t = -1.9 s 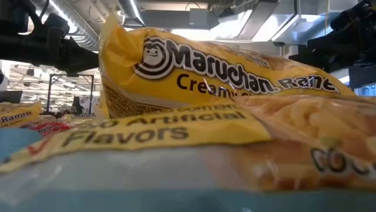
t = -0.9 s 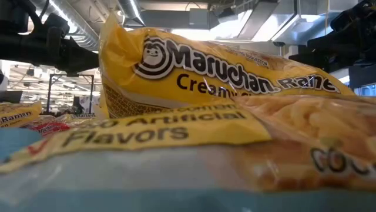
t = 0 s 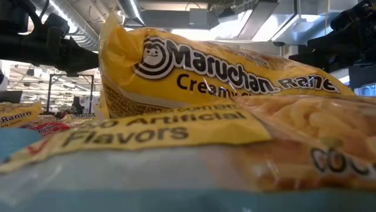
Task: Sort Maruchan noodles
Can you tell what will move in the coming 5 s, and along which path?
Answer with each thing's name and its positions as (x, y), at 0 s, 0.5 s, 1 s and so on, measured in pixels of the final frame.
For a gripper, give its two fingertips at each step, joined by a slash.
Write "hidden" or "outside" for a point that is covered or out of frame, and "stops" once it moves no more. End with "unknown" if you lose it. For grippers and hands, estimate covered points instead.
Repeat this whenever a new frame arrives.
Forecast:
yellow Maruchan ramen packet: (220, 82) (220, 82) (220, 82) (220, 82) (220, 82) (220, 82) (220, 82) (220, 82) (220, 82) (225, 87) (232, 94)
robot's left gripper: (105, 64)/(105, 60) (106, 57)/(106, 52) (105, 43)/(104, 35) (109, 44)/(107, 36) (116, 47)/(114, 37) (127, 43)/(124, 31) (132, 30)/(128, 15) (130, 47)/(125, 30) (125, 32)/(118, 10) (132, 35)/(121, 3) (117, 68)/(85, 17)
robot's right gripper: (306, 47)/(291, 60) (305, 43)/(290, 57) (297, 37)/(288, 55) (309, 28)/(292, 51) (305, 33)/(291, 56) (292, 38)/(281, 60) (283, 36)/(272, 59) (286, 27)/(271, 54) (297, 12)/(275, 47) (339, 21)/(300, 69) (373, 35)/(303, 90)

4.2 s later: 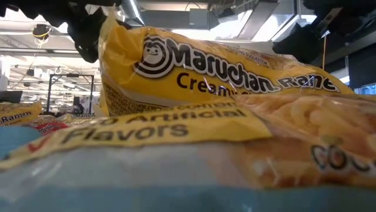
yellow Maruchan ramen packet: (220, 82) (228, 90) (235, 97) (241, 103) hidden hidden (282, 100) (270, 93) (239, 60) (209, 28) (203, 68)
yellow ramen packet with No Artificial Flavors label: (211, 147) (211, 147) (211, 146) (212, 145) (213, 143) (210, 143) (206, 144) (208, 148) (212, 150) (217, 153) (217, 153)
robot's left gripper: (131, 27)/(122, 2) (133, 36)/outside (108, 109)/(73, 71) (174, 114)/(176, 107) (178, 48)/(175, 17) (179, 136)/(177, 125) (180, 146)/(179, 140) (181, 143)/(181, 136) (150, 94)/(140, 80) (126, 90)/(113, 82) (149, 105)/(147, 107)
robot's right gripper: (307, 6)/(279, 47) (363, 40)/(313, 88) (339, 58)/(279, 93) (269, 119)/(249, 112) (250, 88)/(247, 103) (249, 111)/(253, 135) (245, 103)/(249, 142) (248, 111)/(248, 134) (257, 55)/(251, 75) (216, 18)/(214, 27) (209, 58)/(206, 58)

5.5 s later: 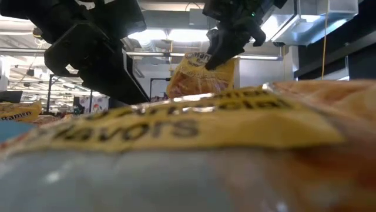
yellow Maruchan ramen packet: (201, 79) (209, 94) (210, 103) hidden hidden hidden hidden hidden hidden hidden hidden
robot's left gripper: (152, 106)/(150, 108) (154, 105)/(152, 107) (154, 105)/(153, 107) (154, 105)/(153, 106) (154, 105)/(153, 107) (148, 102)/(144, 101) (138, 76)/(120, 52) (81, 99)/(64, 90) (26, 96)/(30, 100) (39, 106)/(42, 113) (43, 119)/(43, 119)
robot's right gripper: (206, 67)/(203, 67) (212, 88)/(208, 86) (213, 107)/(209, 105) (208, 113)/(204, 108) (207, 104)/(202, 97) (260, 62)/(244, 69) outside/(298, 60) outside/(319, 83) (314, 91)/(275, 92) (275, 99)/(254, 95) (272, 104)/(252, 99)

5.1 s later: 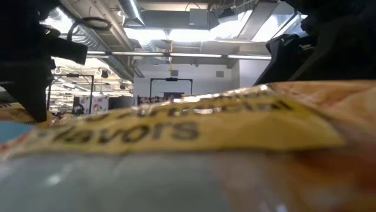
yellow Maruchan ramen packet: (18, 120) (53, 100) (82, 115) (79, 128) (83, 128) (85, 128) hidden (123, 124) (126, 110) (125, 116) (123, 127)
robot's left gripper: (45, 120)/(45, 120) (92, 64)/(92, 64) (152, 90)/(151, 89) (79, 51)/(68, 39) (8, 130)/outside (63, 156)/(55, 160) (120, 159)/(116, 164) (123, 154)/(118, 159) (125, 125)/(119, 132) (56, 128)/(46, 130) (125, 94)/(126, 90)
robot's right gripper: (272, 104)/(252, 99) (276, 107)/(256, 102) (290, 109)/(265, 111) (216, 80)/(218, 104) (194, 119)/(205, 143) (188, 115)/(200, 144) (187, 114)/(198, 142) (184, 93)/(191, 130) (182, 85)/(189, 126) (187, 88)/(190, 125) (211, 104)/(205, 129)

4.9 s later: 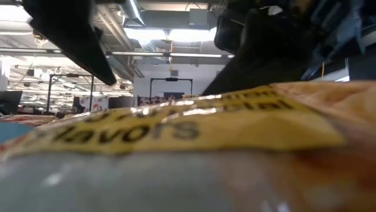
yellow Maruchan ramen packet: (123, 127) (118, 127) (97, 128) (91, 128) (65, 125) (132, 106) (151, 99) (166, 94) (179, 87) (179, 85) (178, 80)
yellow ramen packet with No Artificial Flavors label: (217, 153) (219, 153) (223, 155) (223, 155) (224, 156) (234, 159) stops
robot's left gripper: (117, 84)/(114, 79) (139, 112)/(139, 104) (131, 140)/(131, 127) (125, 139)/(121, 128) (123, 134)/(123, 134) (145, 85)/(145, 85) (157, 73)/(157, 73) (166, 64)/(166, 64) (173, 54)/(172, 53) (172, 33)/(170, 17) (179, 46)/(177, 31)
robot's right gripper: (207, 103)/(202, 129) (214, 108)/(207, 128) (211, 106)/(206, 126) (211, 106)/(205, 125) (211, 106)/(205, 125) (222, 65)/(220, 81) (219, 74)/(219, 91) (189, 82)/(195, 103) (188, 87)/(190, 96) (191, 87)/(191, 92) (189, 83)/(188, 87)

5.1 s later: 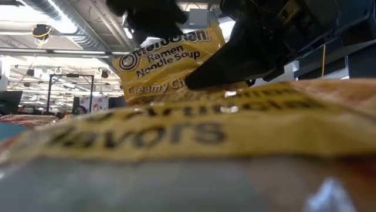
yellow Maruchan ramen packet: (178, 79) (178, 79) (177, 78) (176, 66) (174, 53) (175, 53) (180, 69) (184, 86) (188, 99) (192, 107) (195, 115)
robot's left gripper: (187, 36)/(187, 19) (177, 61)/(179, 39) (173, 74)/(172, 49) (169, 83)/(167, 66) (168, 71)/(166, 58) (176, 35)/(175, 28) (186, 69)/(185, 66) (191, 85)/(189, 84) (185, 102)/(183, 101) (186, 112)/(184, 112) (189, 106)/(185, 110)
robot's right gripper: (189, 83)/(188, 87) (189, 83)/(189, 88) (187, 80)/(187, 85) (182, 70)/(183, 76) (207, 47)/(203, 61) outside/(281, 17) (304, 55)/(285, 63) (279, 70)/(266, 74) (277, 74)/(264, 78) (273, 76)/(261, 79) (270, 77)/(258, 81)

